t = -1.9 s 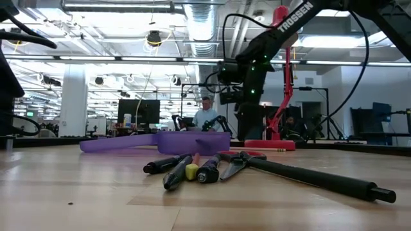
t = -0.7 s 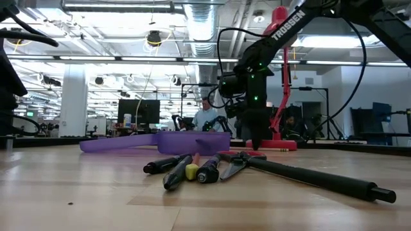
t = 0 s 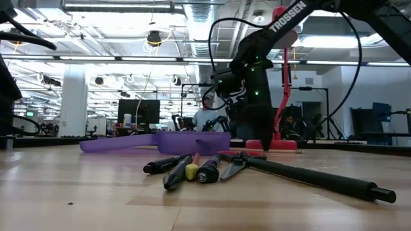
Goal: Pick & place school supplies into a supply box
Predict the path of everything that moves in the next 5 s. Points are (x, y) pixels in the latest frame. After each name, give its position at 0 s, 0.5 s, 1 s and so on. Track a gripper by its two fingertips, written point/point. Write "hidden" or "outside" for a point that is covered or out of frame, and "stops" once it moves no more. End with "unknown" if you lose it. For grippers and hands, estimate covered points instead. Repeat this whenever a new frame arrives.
wooden pencil: (270, 151) (287, 153) (306, 155) (323, 159) (329, 160) (341, 162) (370, 166) (386, 170) (390, 174) (390, 177) (389, 178)
robot's left gripper: (19, 98)/(10, 107) (20, 98)/(11, 107) (27, 94)/(19, 103) (36, 89)/(28, 98) (36, 88)/(29, 98) (37, 88)/(30, 98) (41, 86)/(33, 95) (43, 85)/(36, 94) (42, 87)/(35, 96) (45, 85)/(38, 94) (47, 84)/(40, 93)
robot's right gripper: (265, 151)/(265, 151) (285, 159)/(285, 159) (304, 161)/(304, 161) (328, 166)/(328, 166) (330, 169)/(327, 166) (351, 175)/(349, 173) outside outside outside outside outside

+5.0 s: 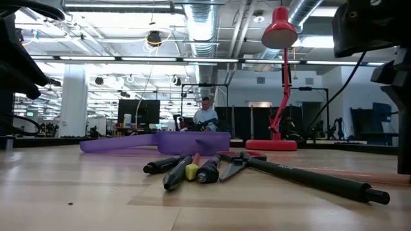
wooden pencil: (389, 178) (382, 178) (376, 178) (372, 178) (371, 179) (366, 164) (337, 99) (245, 92) (204, 103) (199, 110) (196, 148)
black pen: (317, 180) (317, 180) (317, 180) (258, 184) (211, 187) stops
robot's left gripper: (47, 84)/(40, 93) (46, 85)/(40, 94) (47, 85)/(40, 94) (46, 86)/(40, 94) (47, 86)/(40, 95) (47, 86)/(40, 94) (50, 84)/(43, 92) (55, 79)/(49, 87) stops
robot's right gripper: outside outside/(403, 197) (409, 217)/(390, 202) outside outside (386, 172)/(386, 171) (319, 101)/(319, 101) (238, 91)/(238, 91) (197, 101)/(197, 101) (194, 110)/(194, 110) (191, 110)/(196, 111)

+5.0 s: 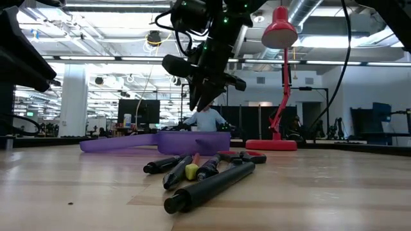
black pen: (169, 164) (169, 164) (169, 164) (169, 164) (169, 164) (169, 164) (168, 164) (165, 164) (156, 163) (153, 160) (157, 160)
black pen: (211, 187) (211, 187) (211, 187) (211, 187) (211, 187) (211, 187) (221, 188) (248, 191) (277, 196) stops
black pen: (177, 173) (177, 173) (177, 173) (177, 173) (177, 173) (177, 173) (179, 174) (187, 176) (200, 175) stops
pencil with yellow eraser cap: (193, 167) (193, 167) (193, 167) (193, 167) (193, 167) (193, 167) (199, 167) (211, 167) stops
purple and black mechanical pencil: (209, 169) (209, 169) (209, 169) (209, 169) (209, 169) (209, 169) (216, 169) (232, 169) (241, 169) stops
robot's left gripper: (55, 78)/(49, 86) (57, 76)/(51, 84) (75, 72)/(68, 82) (150, 114)/(145, 119) (181, 126)/(182, 125) (177, 138)/(179, 138) (184, 139)/(186, 138) (186, 167)/(187, 168) (169, 163)/(170, 166) (161, 148)/(162, 151) (174, 147)/(175, 149)
robot's right gripper: (191, 110)/(196, 111) (191, 107)/(195, 107) (225, 92)/(228, 89) (307, 54)/(311, 52) (365, 39)/(365, 39) (390, 60)/(391, 58) (386, 57)/(387, 56) (389, 57)/(390, 56) (385, 58)/(386, 57) (381, 55)/(382, 54) (381, 55)/(382, 54)

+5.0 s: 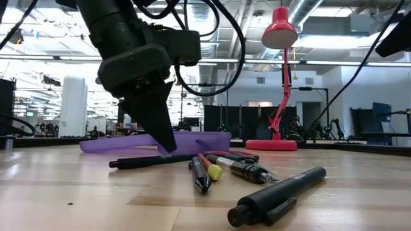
black pen: (157, 160) (156, 160) (113, 157) (78, 146) (85, 105) (133, 85) (195, 90) (197, 105) (197, 135) (196, 146) (196, 146)
purple and black mechanical pencil: (241, 169) (224, 170) stops
red and black scissors: (241, 162) (249, 163) stops
robot's left gripper: (174, 147)/(175, 149) (162, 166)/(162, 170) (97, 170)/(96, 171) (53, 151)/(52, 152) (59, 113)/(58, 114) (112, 95)/(112, 96) (187, 100)/(187, 100) (187, 119)/(188, 119) (186, 118)/(189, 120) (184, 111)/(187, 116) (128, 73)/(121, 81)
robot's right gripper: (381, 55)/(382, 54) (381, 55)/(382, 55) (381, 56)/(382, 55) (379, 54)/(380, 54) (347, 62)/(350, 60) (335, 65)/(338, 63) (339, 61)/(341, 60) (343, 60)/(345, 59) (343, 60)/(345, 59) (339, 62)/(340, 61) (290, 92)/(286, 87)

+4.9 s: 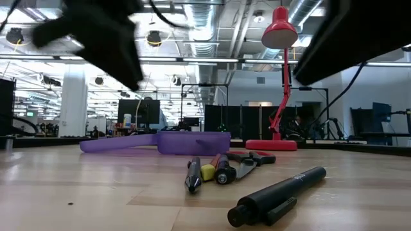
black pen: (277, 196) (277, 196) (306, 189) (330, 180) (361, 154) (348, 109) (268, 75) (192, 80) (195, 116) (194, 147) (194, 147)
robot's left gripper: (144, 83)/(140, 91) (51, 25)/(36, 28) (0, 52)/outside outside (8, 39)/outside (11, 36)/outside (9, 36)/outside outside outside outside (18, 16)/outside
robot's right gripper: (299, 82)/(297, 78) (329, 122)/(309, 119) (313, 197)/(295, 187) (335, 195)/(331, 193) (369, 173)/(369, 172) (346, 98)/(346, 98) (264, 72)/(264, 72) (189, 80)/(189, 80) (194, 109)/(195, 109) (191, 108)/(198, 109) (213, 90)/(217, 88)

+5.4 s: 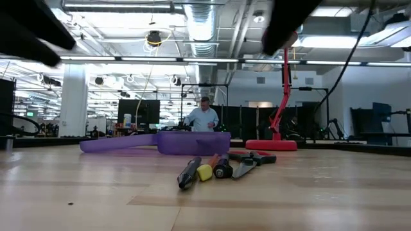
black pen: (189, 173) (189, 173) (171, 169) (142, 162) (130, 160) (141, 157) (142, 157) (124, 157) (125, 110) (163, 110) (193, 110)
pencil with yellow eraser cap: (207, 167) (207, 167) (211, 167) (216, 167) stops
robot's left gripper: (75, 47)/(63, 60) (166, 119)/(145, 133) (207, 134)/(187, 144) (222, 156)/(202, 168) (196, 141)/(180, 149) (166, 158)/(157, 162) (160, 165)/(152, 168) (121, 176)/(120, 177) (142, 111)/(142, 112) (192, 97)/(192, 98) (209, 110)/(210, 111)
robot's right gripper: (262, 58)/(262, 58) outside outside outside outside outside outside outside outside outside outside

